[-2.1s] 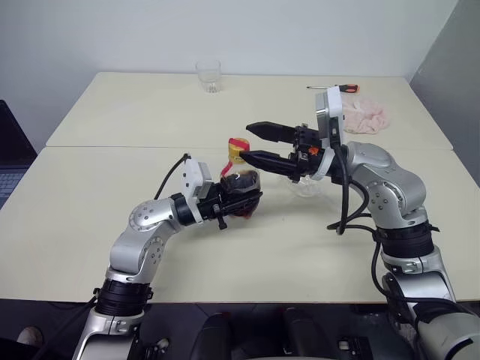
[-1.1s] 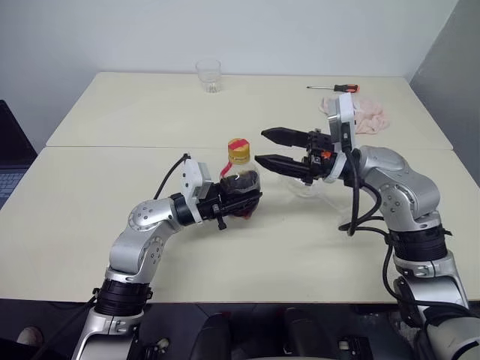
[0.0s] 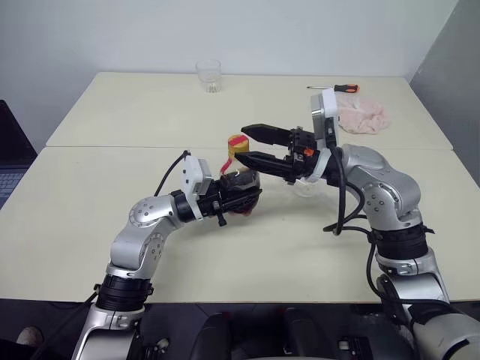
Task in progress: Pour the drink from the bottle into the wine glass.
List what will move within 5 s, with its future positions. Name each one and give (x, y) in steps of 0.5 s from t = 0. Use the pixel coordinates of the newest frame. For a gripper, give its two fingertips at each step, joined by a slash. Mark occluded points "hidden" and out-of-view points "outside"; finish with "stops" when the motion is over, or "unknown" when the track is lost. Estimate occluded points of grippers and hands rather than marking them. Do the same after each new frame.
plastic bottle of dark drink: (241, 182) (240, 184) (239, 184) (239, 185) (239, 185) (235, 187) (228, 182) (213, 169) (213, 169) (216, 169) (220, 169)
yellow bottle cap with red stripe: (239, 145) (238, 148) (238, 148) (238, 146) (238, 146) (247, 136) (258, 135) (302, 144) (345, 162) (362, 178) (379, 193)
left gripper: (247, 175)/(262, 191) (247, 177)/(261, 193) (247, 177)/(261, 193) (247, 177)/(261, 193) (246, 177)/(260, 193) (242, 180)/(257, 196) (234, 175)/(249, 190) (217, 161)/(235, 174) (218, 161)/(236, 174) (222, 161)/(239, 174) (226, 160)/(243, 173)
right gripper: (234, 155)/(241, 129) (229, 152)/(235, 127) (228, 154)/(235, 128) (229, 148)/(233, 133) (230, 146)/(234, 133) (239, 137)/(244, 124) (250, 135)/(256, 123) (293, 144)/(302, 134) (335, 161)/(347, 153) (354, 176)/(366, 170) (373, 191)/(385, 187)

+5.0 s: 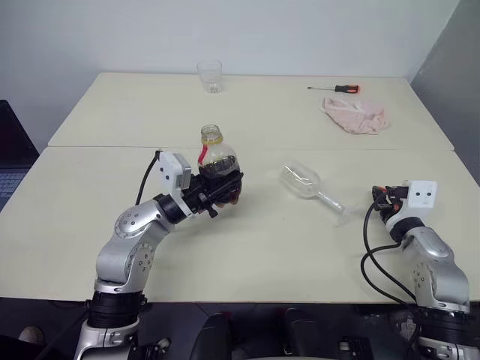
plastic bottle of dark drink: (220, 169) (227, 174) (229, 177) (218, 172) (197, 163) (175, 145) (159, 149) (157, 153) (158, 157) stops
left gripper: (226, 160)/(243, 173) (234, 169)/(251, 182) (236, 172)/(253, 186) (223, 166)/(241, 180) (201, 155)/(219, 166) (174, 140)/(195, 147) (157, 142)/(177, 148) (154, 145)/(175, 151) (148, 146)/(180, 152) (139, 156)/(174, 161) (131, 169)/(165, 173)
right gripper: (373, 191)/(385, 187) (369, 192)/(382, 189) (367, 187)/(391, 184) (358, 179)/(390, 173) (313, 185)/(335, 164) (281, 199)/(297, 165) (267, 190)/(284, 159) (264, 188)/(282, 158) (264, 186)/(283, 156) (267, 185)/(286, 156) (271, 186)/(291, 158)

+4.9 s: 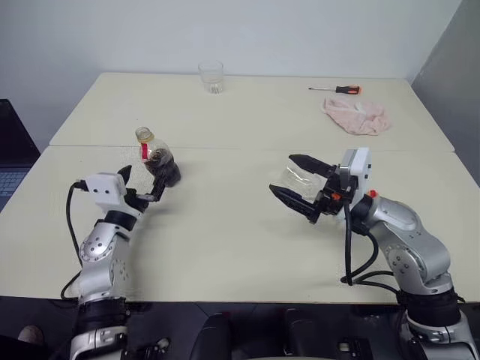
left gripper: (131, 165)/(167, 169) (165, 174)/(195, 186) (207, 181)/(232, 202) (227, 193)/(249, 219) (229, 202)/(250, 229) (227, 203)/(249, 230) (227, 204)/(248, 230) (233, 202)/(253, 229) stops
right gripper: (269, 185)/(289, 156) (285, 191)/(307, 164) (302, 196)/(327, 171) (313, 202)/(338, 177) (316, 204)/(340, 179) (310, 202)/(335, 177) (307, 201)/(333, 178) (325, 210)/(340, 184) (306, 208)/(320, 182) (311, 204)/(322, 184) (316, 200)/(323, 187)

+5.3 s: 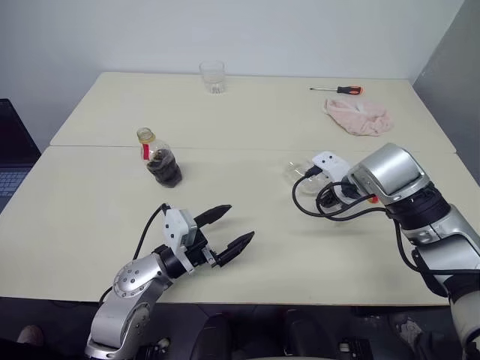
clear wine glass: (315, 184) (283, 140) (270, 129) (252, 144) (249, 155) (247, 162) (250, 164) (255, 163) (257, 162) (250, 165) (255, 169)
left gripper: (232, 205)/(254, 232) (231, 204)/(254, 231) (226, 197)/(249, 223) (216, 195)/(241, 219) (213, 192)/(239, 217) (210, 190)/(236, 214) (206, 187)/(233, 211) (194, 180)/(223, 200) (187, 177)/(217, 195) stops
right gripper: (319, 197)/(324, 189) (283, 163)/(289, 158) (259, 151)/(267, 147) (241, 161)/(260, 161) (240, 169)/(256, 169) (240, 175)/(255, 174) (246, 178)/(261, 176) (248, 176)/(264, 175) (247, 175)/(263, 175) (236, 179)/(255, 173) (231, 185)/(257, 161)

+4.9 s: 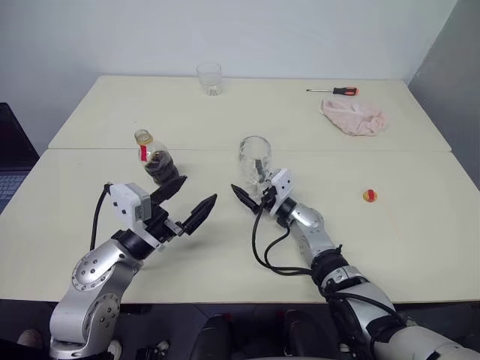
left gripper: (187, 175)/(217, 193) (188, 177)/(217, 195) (187, 182)/(216, 199) (176, 200)/(206, 211) (139, 193)/(174, 198) (137, 171)/(172, 176) (144, 158)/(179, 163) (148, 151)/(182, 157) (155, 149)/(177, 154) (157, 150)/(175, 154) (161, 148)/(179, 152)
right gripper: (231, 184)/(257, 160) (239, 192)/(263, 165) (271, 208)/(289, 182) (293, 218)/(312, 187) (289, 206)/(310, 174) (285, 208)/(306, 175) (283, 206)/(305, 175) (283, 204)/(306, 174) (283, 204)/(307, 175) (282, 203)/(305, 175) (278, 207)/(301, 175)

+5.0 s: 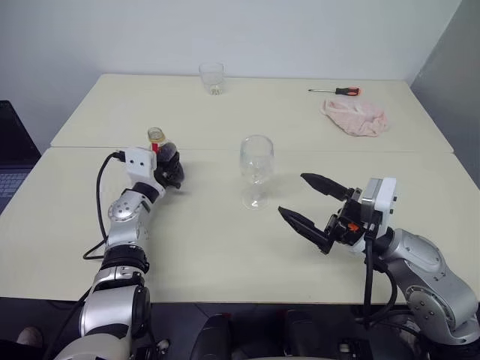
plastic bottle of dark drink: (166, 157) (187, 135) (218, 114) (237, 111) (238, 110) (230, 111) (228, 113) (230, 109) (229, 107) (229, 107) (227, 104)
left gripper: (161, 148)/(179, 152) (188, 128)/(202, 135) (223, 109)/(233, 119) (241, 105)/(247, 118) (240, 103)/(242, 118) (234, 103)/(233, 119) (232, 105)/(230, 121) (234, 103)/(230, 118) (234, 101)/(229, 116) (235, 102)/(227, 116) (233, 99)/(224, 113)
right gripper: (278, 207)/(301, 175) (280, 200)/(304, 168) (281, 191)/(307, 159) (282, 183)/(307, 153) (282, 182)/(308, 154) (282, 182)/(308, 155) (281, 183)/(308, 156) (282, 184)/(308, 156) stops

